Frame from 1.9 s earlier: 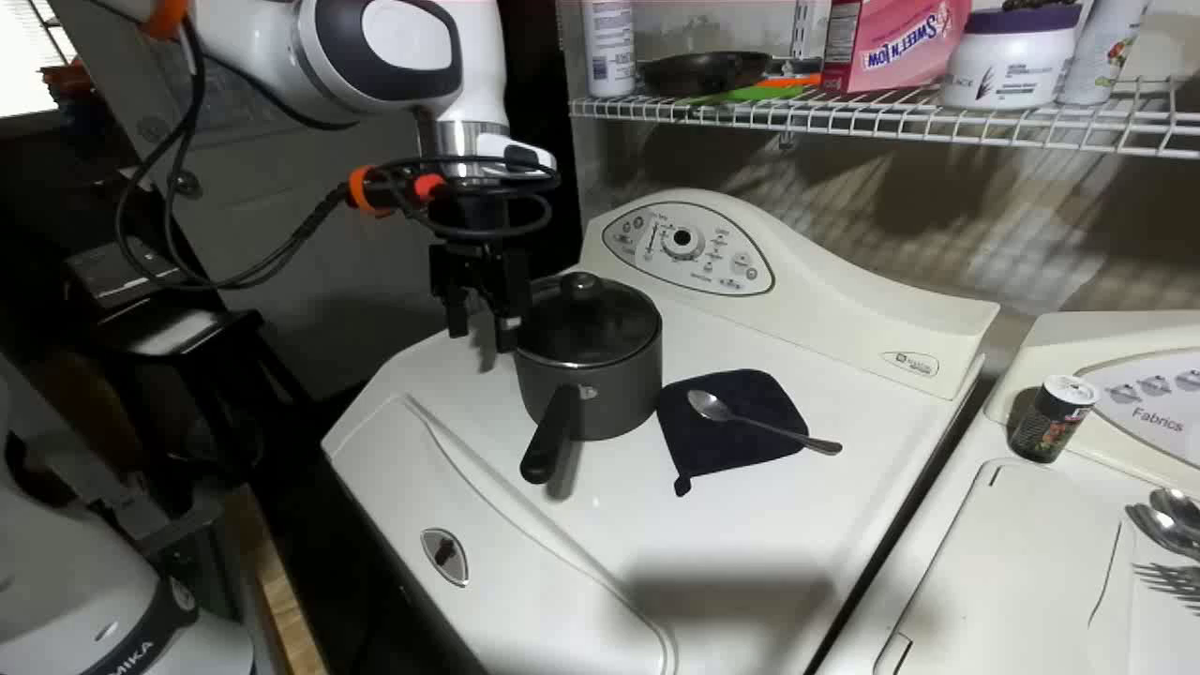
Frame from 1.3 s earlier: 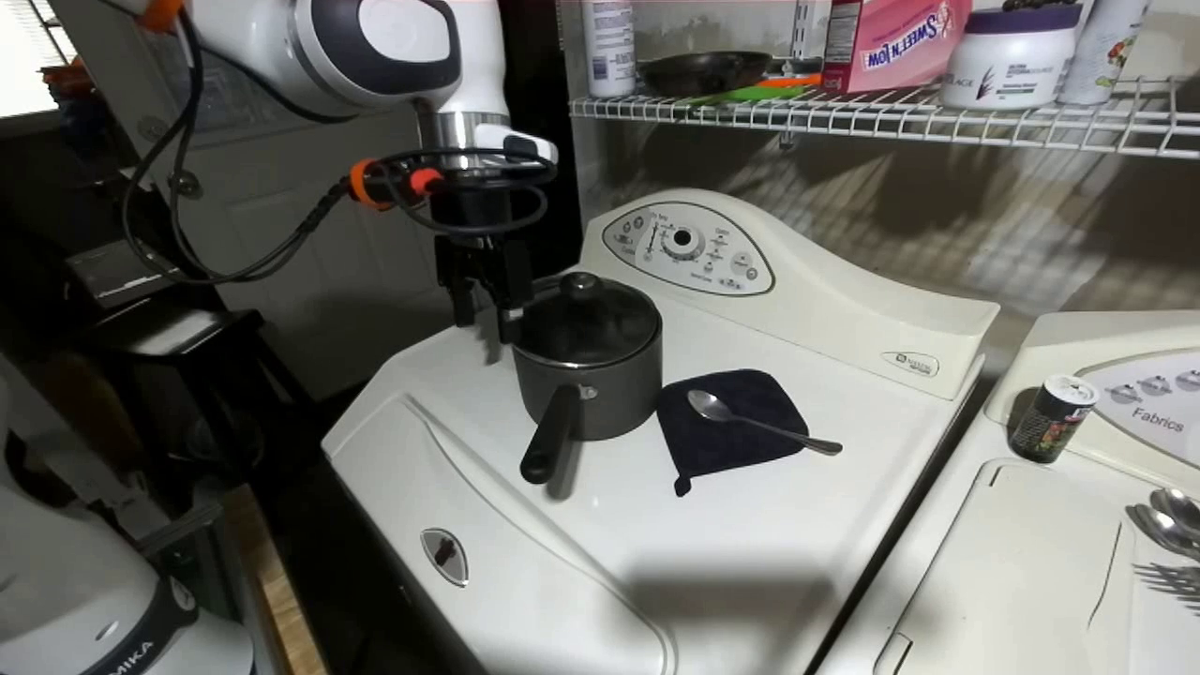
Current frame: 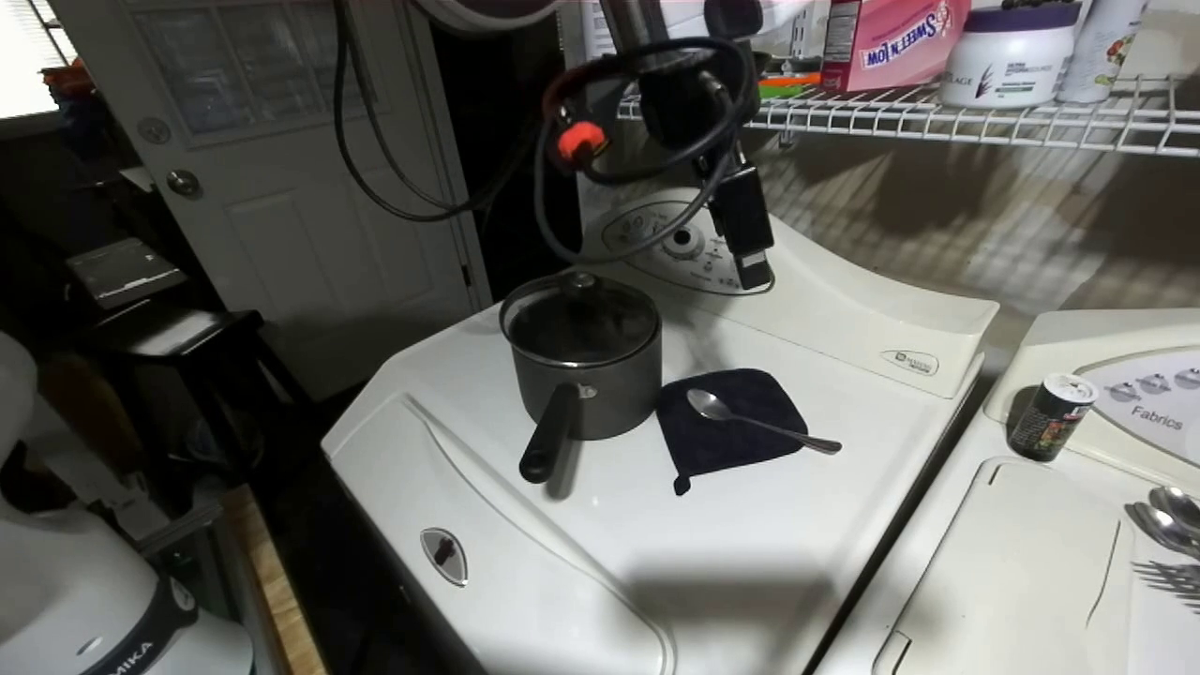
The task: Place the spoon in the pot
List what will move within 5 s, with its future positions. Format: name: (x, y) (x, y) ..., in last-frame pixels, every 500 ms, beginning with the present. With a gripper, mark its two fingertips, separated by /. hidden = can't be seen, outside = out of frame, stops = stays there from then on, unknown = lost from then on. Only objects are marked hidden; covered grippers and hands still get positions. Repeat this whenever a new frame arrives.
metal spoon: (759, 422) (759, 422) (759, 422) (759, 422) (759, 422) (759, 422) (759, 420) (760, 416) (764, 379) (770, 336) (772, 300)
gripper: (757, 284)/(732, 235) (751, 305)/(730, 256) (754, 384)/(740, 337) (792, 432)/(782, 382) (815, 460)/(813, 407) (816, 463)/(823, 417) (821, 457)/(824, 439) (821, 451)/(824, 439) (826, 423)/(828, 412) (851, 356)/(852, 345) (856, 299)/(857, 290)

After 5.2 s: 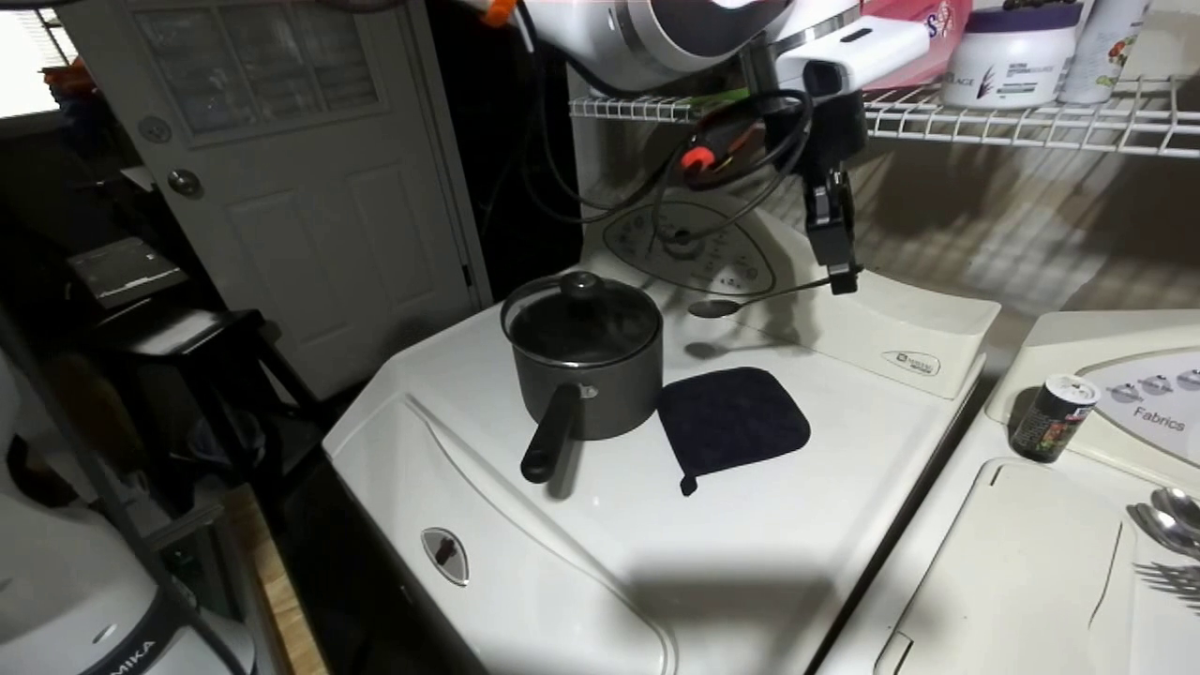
metal spoon: (769, 294) (740, 307) (707, 296) (693, 285) (691, 282) (693, 280) (695, 279) (694, 279) (689, 279) stops
gripper: (846, 291)/(847, 282) (813, 290)/(814, 280) (773, 264)/(774, 254) (746, 243)/(748, 233) (739, 231)/(741, 220) (736, 233)/(738, 222) (737, 229)/(738, 218) (730, 231)/(731, 220) (722, 228)/(724, 217) (718, 226)/(720, 215) (711, 222)/(713, 212)

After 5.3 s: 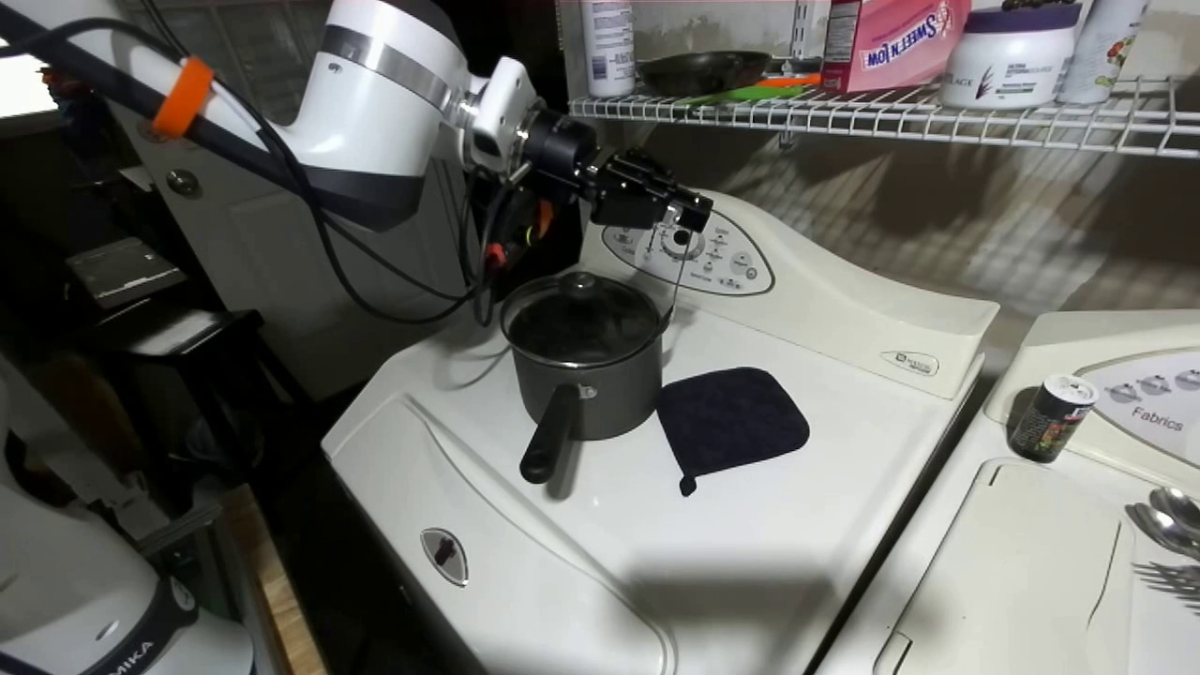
gripper: (704, 218)/(707, 209) (702, 218)/(705, 209) (700, 217)/(703, 208) (697, 206)/(700, 198) (694, 202)/(698, 194) (687, 209)/(690, 200) stops

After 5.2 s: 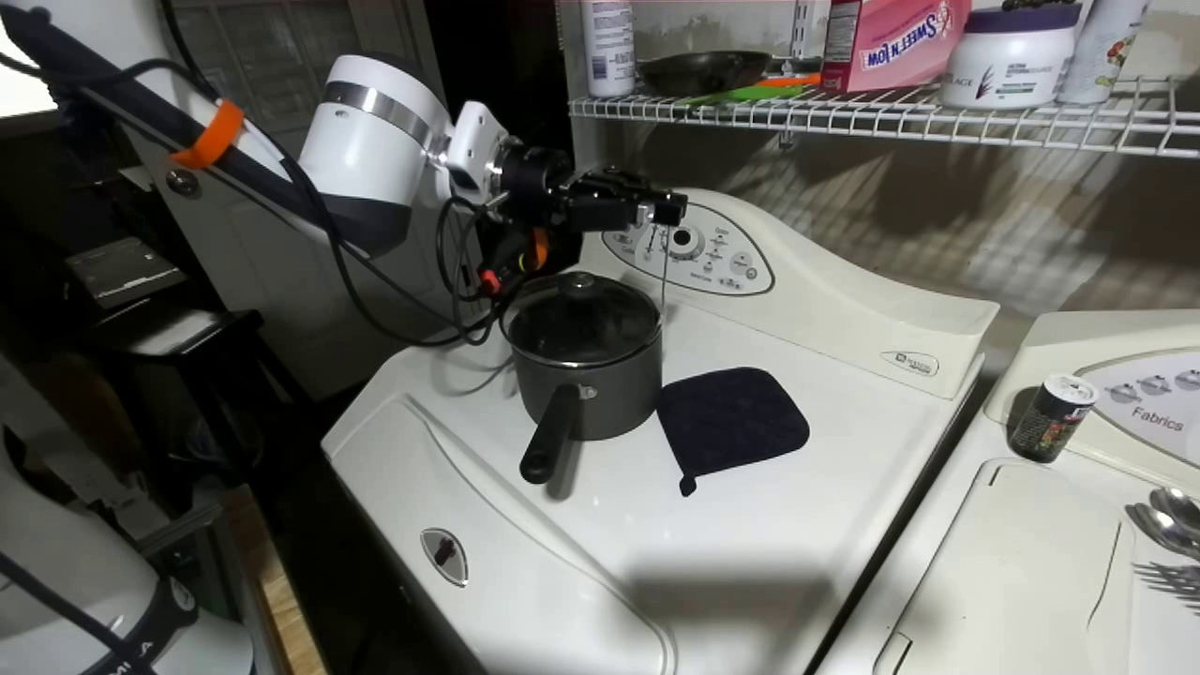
gripper: (679, 211)/(683, 204) (679, 221)/(683, 213) (679, 224)/(683, 217) (681, 225)/(686, 218) (684, 227)/(688, 220) (686, 228)/(691, 221) (691, 229)/(696, 222) (693, 230)/(698, 223) (694, 231)/(699, 224) (695, 234)/(700, 228) (696, 244)/(701, 238)

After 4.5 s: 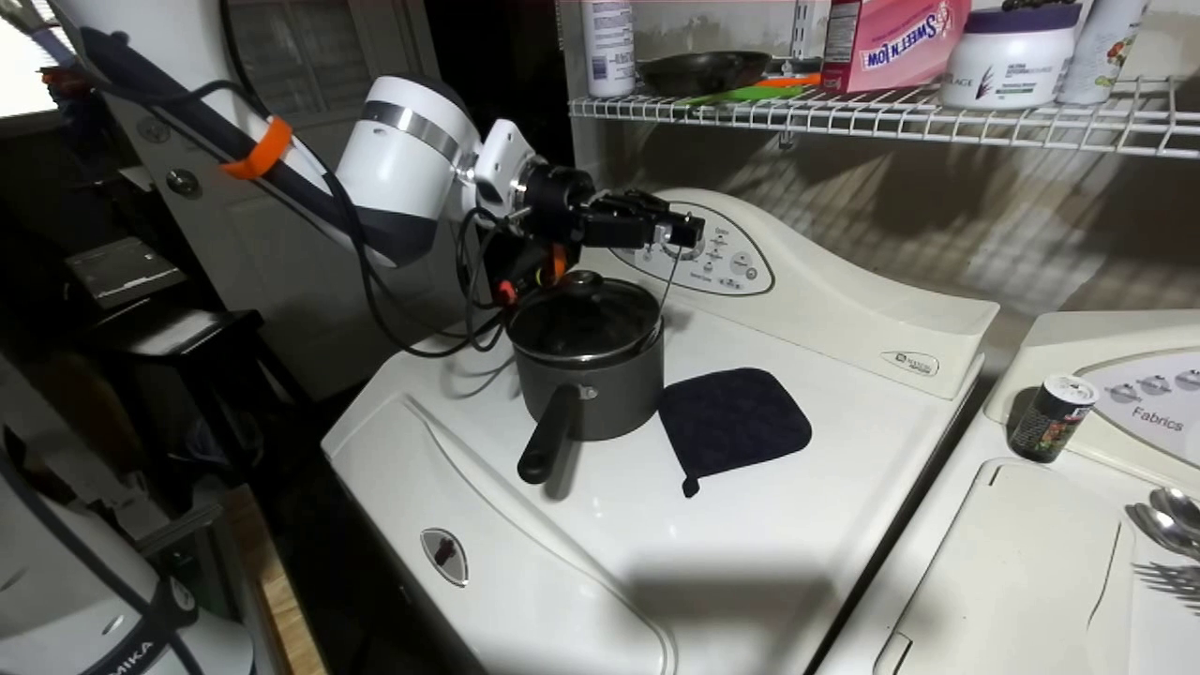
metal spoon: (666, 296) (663, 302) (662, 306) (661, 309) (659, 316) (656, 323) (647, 336) (627, 358) stops
gripper: (695, 233)/(700, 227) (696, 243)/(701, 237) (696, 250)/(701, 244) (697, 253)/(702, 247) (698, 264)/(704, 259) (697, 274)/(703, 269) (697, 275)/(703, 271) (690, 277)/(706, 266) (676, 277)/(702, 259) (669, 279)/(697, 261) (653, 256)/(680, 238)

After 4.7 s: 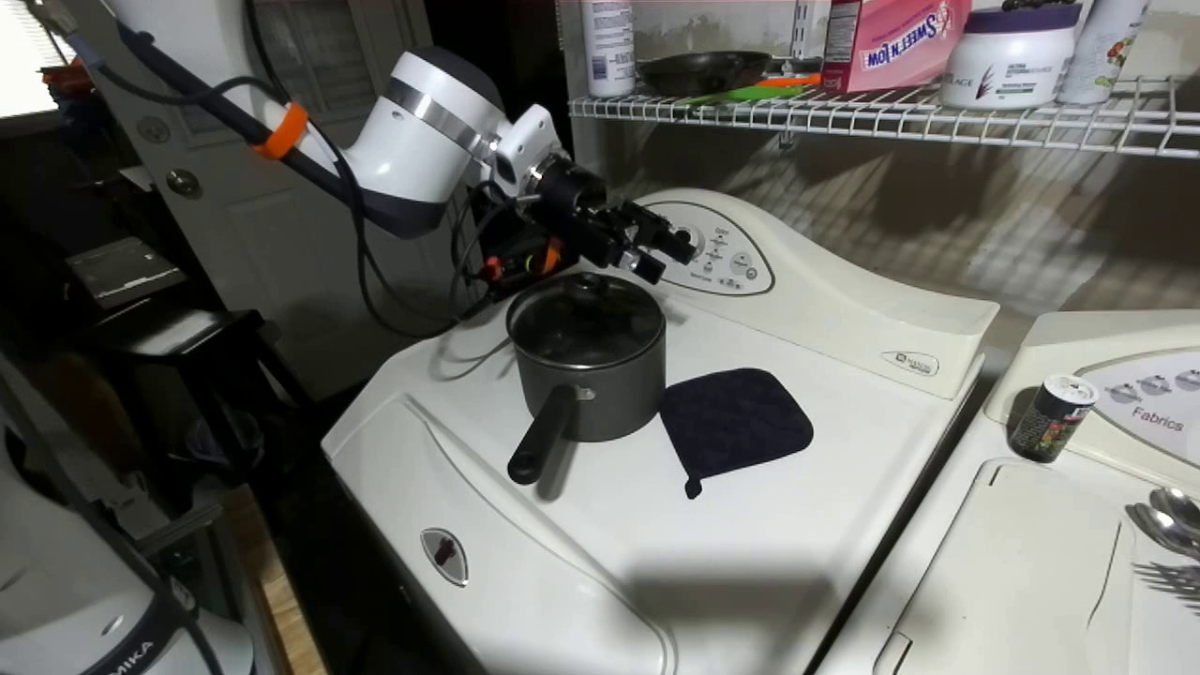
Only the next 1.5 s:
gripper: (662, 272)/(690, 254) (639, 248)/(663, 230) (617, 233)/(631, 215) (577, 218)/(588, 193)

